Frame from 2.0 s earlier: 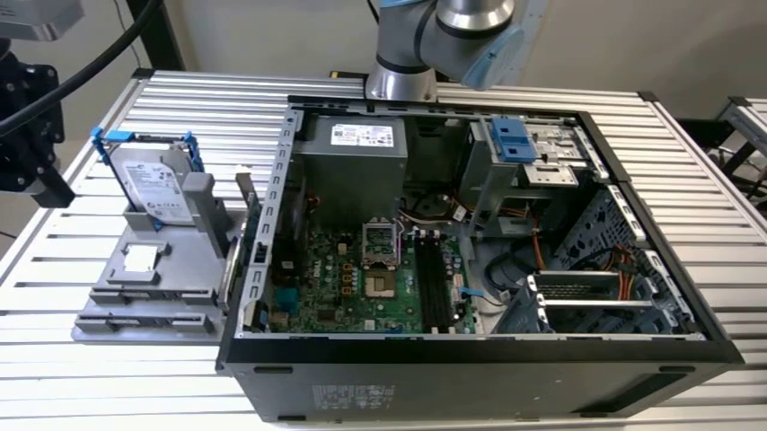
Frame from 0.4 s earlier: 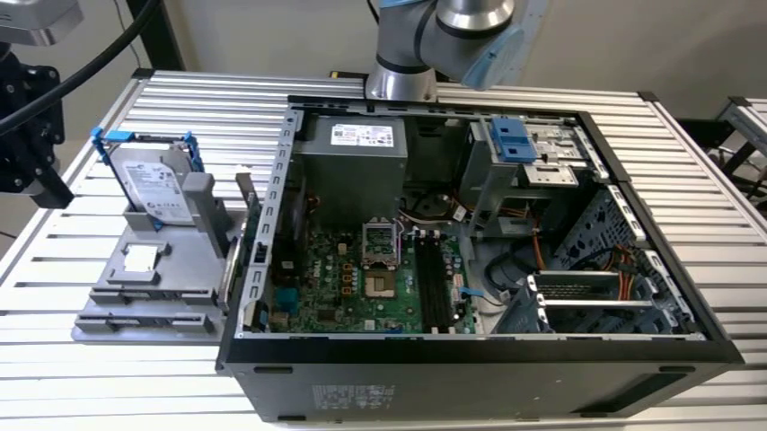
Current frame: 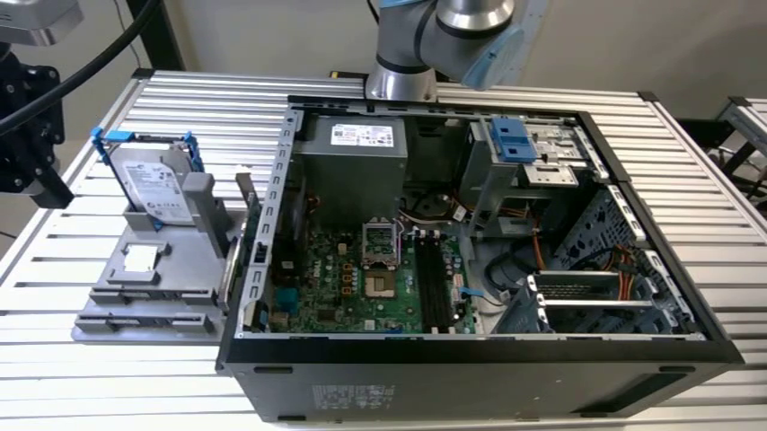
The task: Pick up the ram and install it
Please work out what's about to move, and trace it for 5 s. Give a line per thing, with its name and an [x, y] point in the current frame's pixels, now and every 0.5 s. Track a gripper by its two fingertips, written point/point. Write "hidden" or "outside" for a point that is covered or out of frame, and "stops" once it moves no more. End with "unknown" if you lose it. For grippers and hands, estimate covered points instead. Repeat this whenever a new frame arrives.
gripper: [59, 202]/[59, 202] [20, 233]/[77, 157] [20, 233]/[77, 157] [22, 234]/[77, 158] [26, 237]/[78, 161] [30, 242]/[81, 166] [33, 246]/[83, 170] [38, 250]/[86, 175] [40, 254]/[88, 178] [41, 254]/[89, 179] [44, 260]/[91, 184]

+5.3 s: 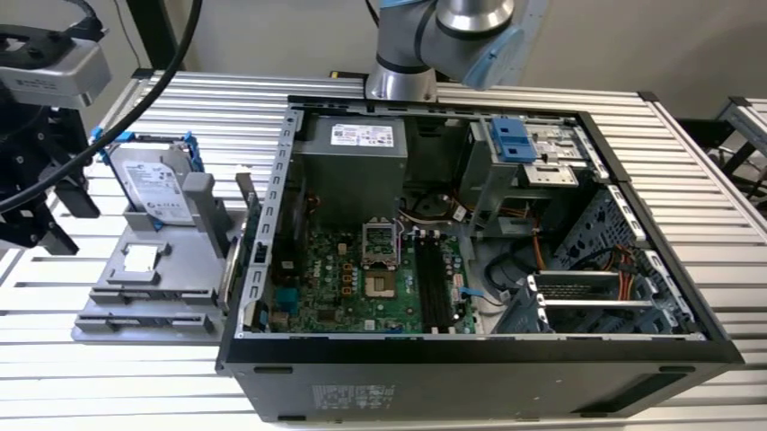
gripper: [46, 265]/[92, 189] [48, 273]/[94, 196] [51, 281]/[96, 204] [54, 286]/[98, 209] [58, 290]/[101, 213] [62, 294]/[104, 218] [67, 298]/[107, 222] [71, 302]/[111, 226] [76, 305]/[114, 230] [79, 308]/[117, 233] [83, 311]/[119, 237]

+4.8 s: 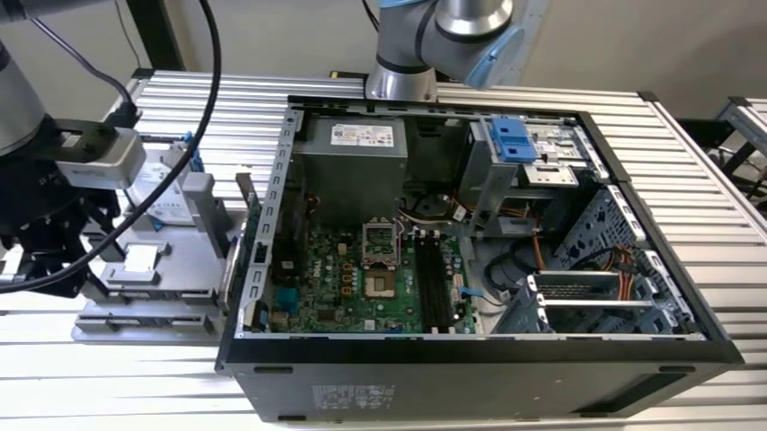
gripper: [82, 310]/[118, 236] [85, 313]/[120, 239] [88, 316]/[123, 243] [91, 318]/[124, 245] [94, 321]/[127, 248] [96, 324]/[128, 251] [99, 326]/[130, 254] [100, 328]/[132, 256] [102, 329]/[133, 258] [105, 332]/[135, 261] [108, 336]/[138, 265]

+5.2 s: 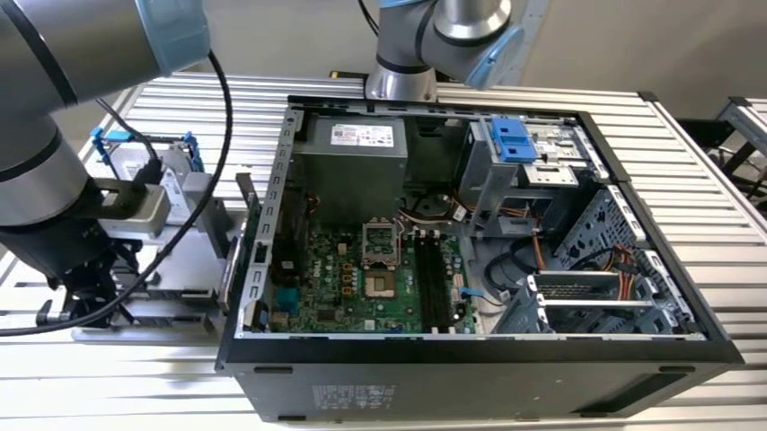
gripper: [110, 337]/[139, 267] [113, 341]/[141, 270] [115, 344]/[143, 274] [117, 347]/[144, 277] stops

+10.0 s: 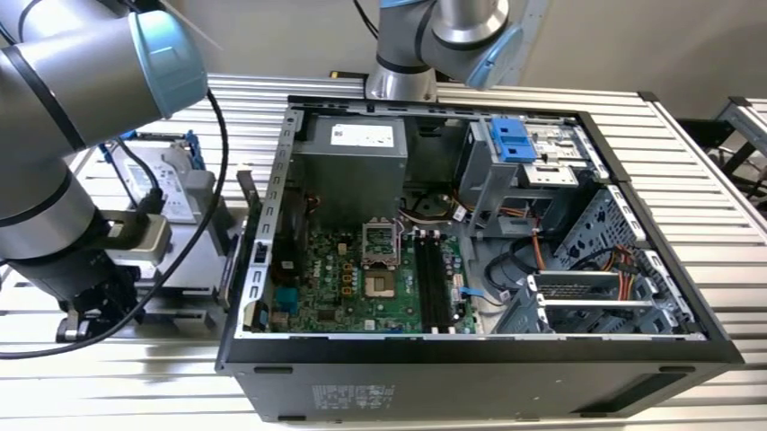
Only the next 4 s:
green RAM stick: [145, 318] [145, 318] [145, 318] [145, 318] [144, 317] [142, 314] [139, 311] [137, 307] [135, 305]
gripper: [114, 351]/[141, 282] [132, 319]/[132, 319] [132, 319]/[132, 319] [132, 319]/[132, 319] [130, 317]/[130, 317] [128, 314]/[128, 314] [126, 312]/[126, 312] stops

